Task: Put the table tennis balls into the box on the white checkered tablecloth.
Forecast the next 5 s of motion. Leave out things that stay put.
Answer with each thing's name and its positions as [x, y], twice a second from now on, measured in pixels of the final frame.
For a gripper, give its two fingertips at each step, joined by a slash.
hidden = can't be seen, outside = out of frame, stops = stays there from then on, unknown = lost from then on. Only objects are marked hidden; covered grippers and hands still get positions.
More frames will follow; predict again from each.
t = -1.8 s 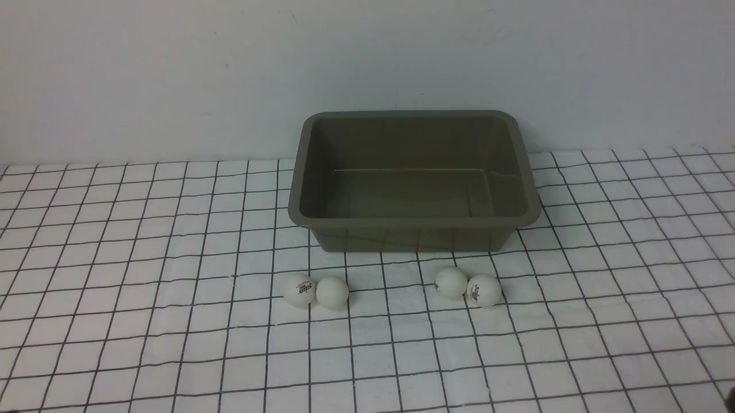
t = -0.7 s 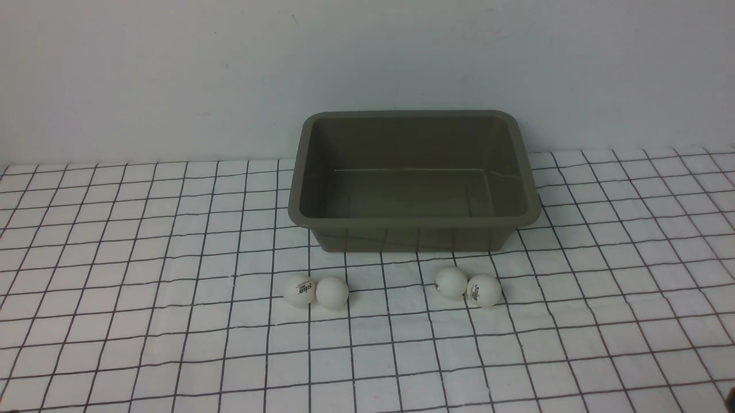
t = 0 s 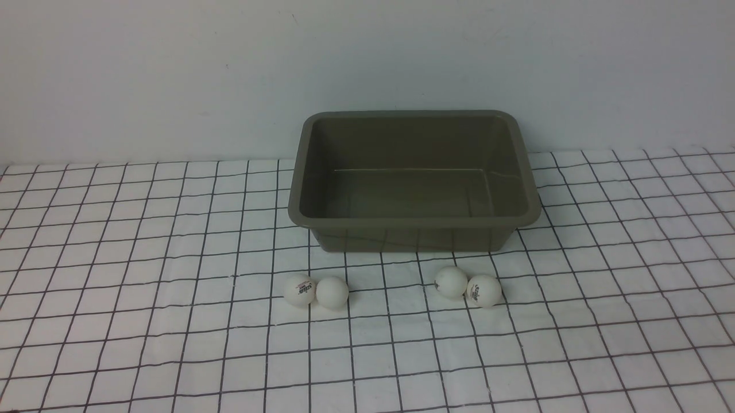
robot's left gripper: outside outside outside outside outside/[6, 357] outside outside [44, 390]/outside [31, 348]/[95, 370] [88, 300]/[143, 335] [88, 299]/[144, 335]
robot's right gripper: outside outside outside outside outside outside outside [711, 379]/outside [675, 382]/[724, 339] [616, 379]/[650, 340] [544, 286]/[573, 262]

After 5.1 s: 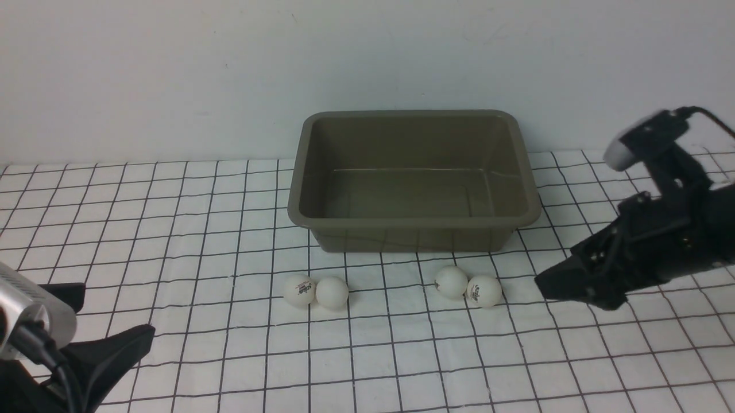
white table tennis ball: [483, 290] [483, 290] [483, 290] [483, 290] hidden [485, 272] [475, 211] [446, 180] [433, 206] [420, 194] [412, 187]
robot's left gripper: [88, 299]/[144, 335] [89, 301]/[144, 337] [89, 301]/[144, 337] [89, 301]/[144, 337] [89, 301]/[144, 337] [89, 301]/[144, 337] [89, 301]/[144, 337] [93, 309]/[147, 346] [96, 314]/[149, 352] stops
robot's right gripper: [522, 286]/[550, 263] [488, 276]/[518, 256] [476, 298]/[502, 280] [465, 302]/[490, 283] [468, 304]/[489, 286] [475, 297]/[492, 284] [475, 209]/[492, 193] [439, 175]/[457, 161] [474, 99]/[505, 74] [525, 143]/[565, 124] [470, 278]/[506, 260]

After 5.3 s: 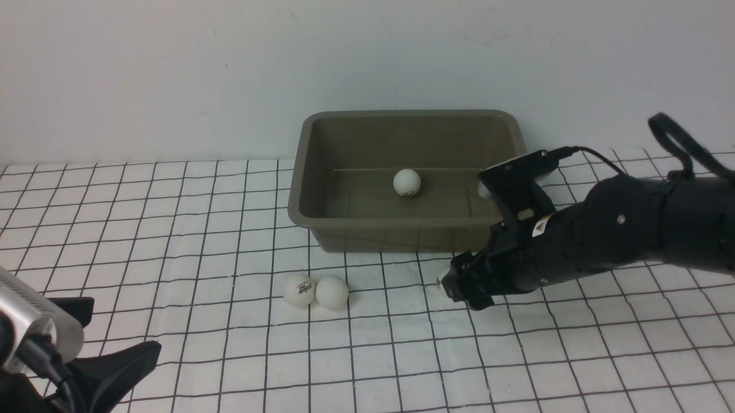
white table tennis ball: [407, 182] [411, 186] [415, 189] [419, 192] [420, 198] [416, 202] [408, 207] [404, 211] stops
white table tennis ball: [452, 281] hidden hidden hidden [464, 185] [459, 191] [450, 202] [432, 191] [413, 174] [421, 170] [436, 169]
robot's left gripper: [96, 314]/[149, 352] [96, 314]/[149, 352] [96, 314]/[149, 352] [96, 314]/[149, 352] [96, 314]/[149, 352] [96, 314]/[149, 352] [96, 314]/[149, 352] [99, 313]/[152, 350] [104, 310]/[156, 347] [137, 300]/[185, 331] [216, 254]/[249, 276]
robot's right gripper: [450, 287]/[486, 270] [447, 291]/[484, 274] [431, 284]/[466, 269] [433, 294]/[457, 284] [454, 240]/[479, 222] [457, 150]/[482, 137] [482, 80]/[527, 57] outside outside outside outside

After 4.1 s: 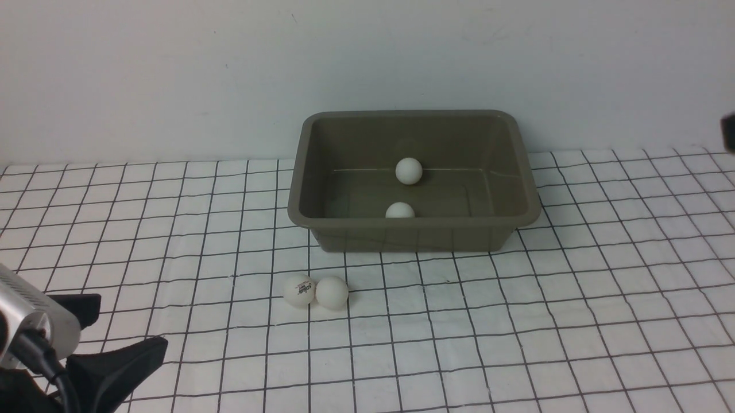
white table tennis ball: [409, 171] [424, 170] [440, 169] [455, 168] [444, 169] [434, 170] stops
white table tennis ball: [300, 290] [300, 290] [300, 290] [300, 290] [299, 288] [299, 286] [300, 285] [295, 268] [306, 207] [323, 155] [345, 181]
robot's left gripper: [107, 305]/[160, 341] [151, 306]/[196, 335] [221, 240]/[252, 264] [260, 246]/[282, 280] [270, 261]/[291, 292] [288, 271]/[305, 303] [293, 264]/[309, 295] [289, 253]/[301, 272] [299, 219]/[313, 237] [314, 141]/[329, 160] [312, 143]/[334, 168]

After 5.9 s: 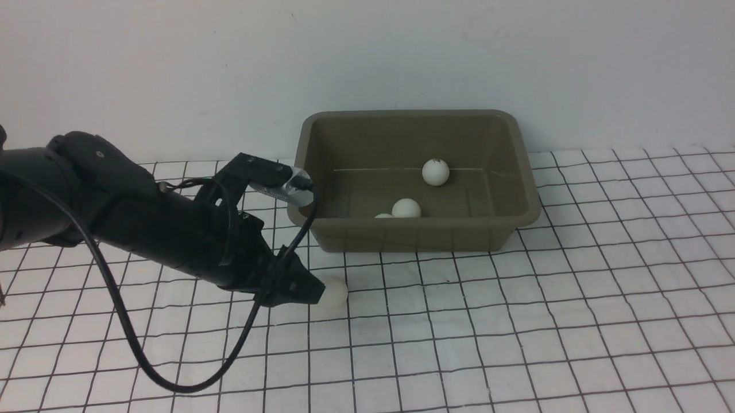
white table tennis ball: [385, 226] hidden hidden hidden hidden [377, 226] [378, 226] [381, 227] [385, 227] [371, 227] [369, 227]
white table tennis ball: [332, 293] hidden hidden hidden hidden [363, 219] [364, 170] [368, 176] [373, 182] [409, 170] [418, 171]
robot's left gripper: [297, 280]/[322, 294] [336, 280]/[369, 298] [324, 271]/[357, 288] [324, 282]/[346, 293] [357, 292]/[378, 307] [357, 193]/[379, 212] [361, 164]/[382, 181] [349, 126]/[381, 147] [293, 79]/[333, 101] [308, 103]/[348, 127] [337, 299]/[360, 334]

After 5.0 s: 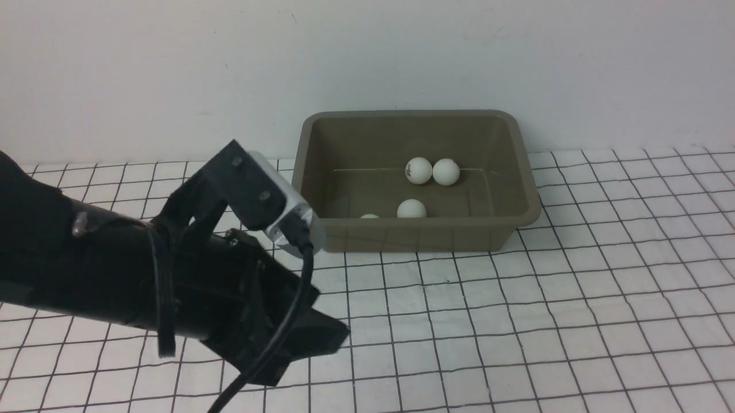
robot's left gripper: [337, 299]/[360, 334] [177, 245]/[201, 261] [177, 204]/[204, 218] stops
robot's right gripper: outside outside [717, 265]/outside [694, 286]/outside [643, 319]/[692, 281] [670, 318]/[723, 282] outside outside outside stops

